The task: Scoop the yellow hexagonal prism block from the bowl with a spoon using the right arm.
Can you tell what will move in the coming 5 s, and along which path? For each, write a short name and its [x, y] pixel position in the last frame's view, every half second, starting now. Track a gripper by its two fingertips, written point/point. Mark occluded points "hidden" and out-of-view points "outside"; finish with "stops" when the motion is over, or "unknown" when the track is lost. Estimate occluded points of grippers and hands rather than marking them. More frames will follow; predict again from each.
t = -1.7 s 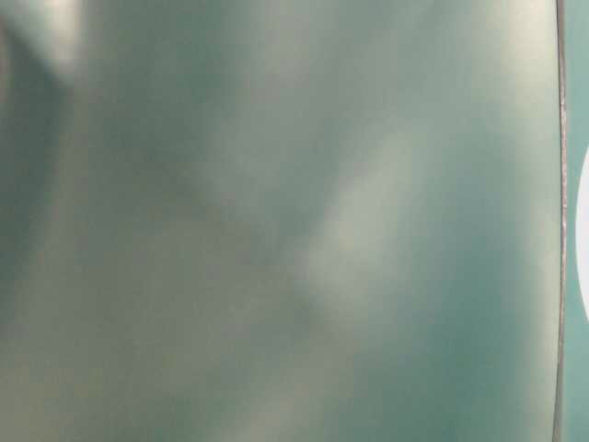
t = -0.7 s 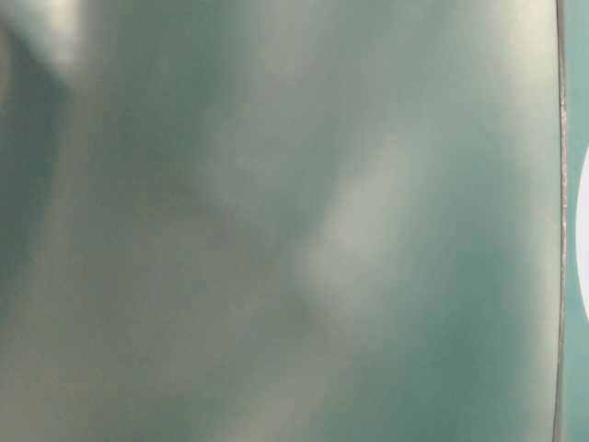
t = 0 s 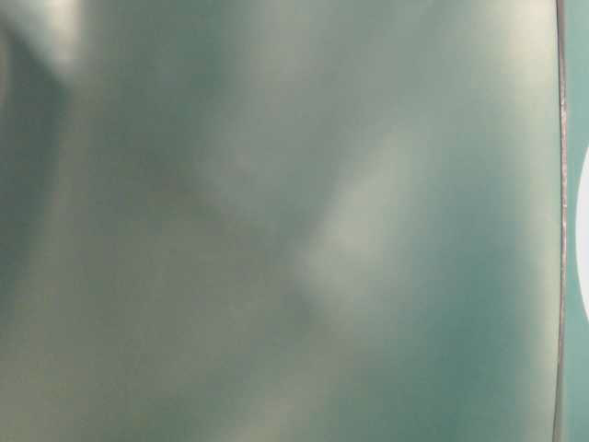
red plastic spoon: hidden hidden hidden hidden hidden hidden hidden hidden [578, 44] [543, 101] [558, 109]
robot's right gripper: outside outside outside outside outside outside outside outside outside [498, 50]/[499, 58] [526, 80]/[522, 82]

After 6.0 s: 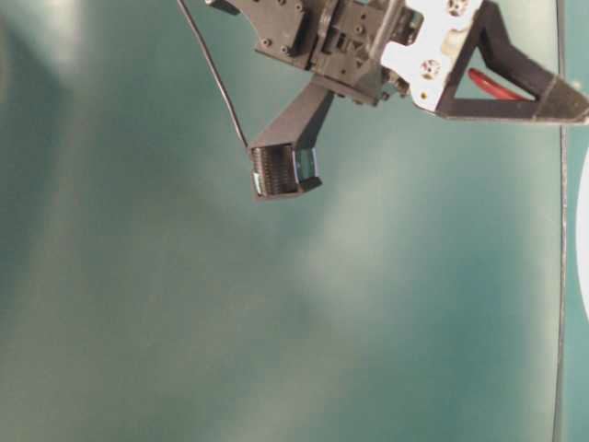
red plastic spoon: [587, 124] [584, 150] [580, 175] [575, 200] [499, 143] [530, 43] hidden hidden hidden hidden hidden
robot's right gripper: outside/[581, 111] outside outside [582, 197]/[570, 191] [469, 118]/[469, 119] outside/[487, 3] outside outside outside outside outside

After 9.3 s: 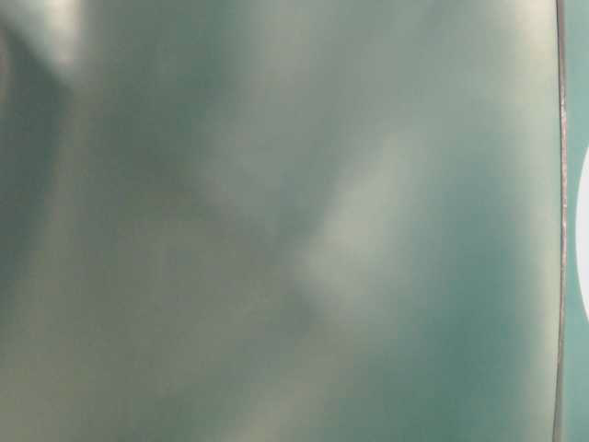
red plastic spoon: hidden [565, 64] [574, 86] [583, 109] [587, 125] [587, 152] [587, 194] [587, 213] [586, 225] [556, 225] [480, 211]
robot's right gripper: outside [531, 9]/[518, 31] [535, 78]/[522, 87] [568, 123]/[550, 130] outside/[573, 137] outside outside/[574, 208] [584, 225]/[563, 220] [573, 235]/[552, 230] [566, 241]/[545, 236] [496, 215]/[482, 213]

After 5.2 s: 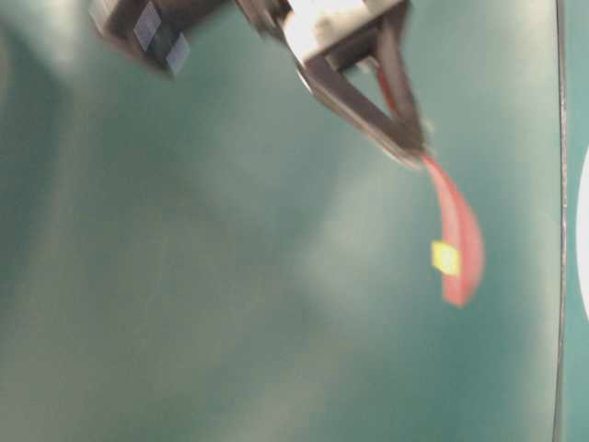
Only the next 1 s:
red plastic spoon: [446, 204] [429, 183] [414, 166]
yellow hexagonal block: [447, 258] [429, 231] [414, 210]
robot's right gripper: [420, 158]/[413, 165] [388, 109]/[384, 123] [388, 109]/[384, 122]

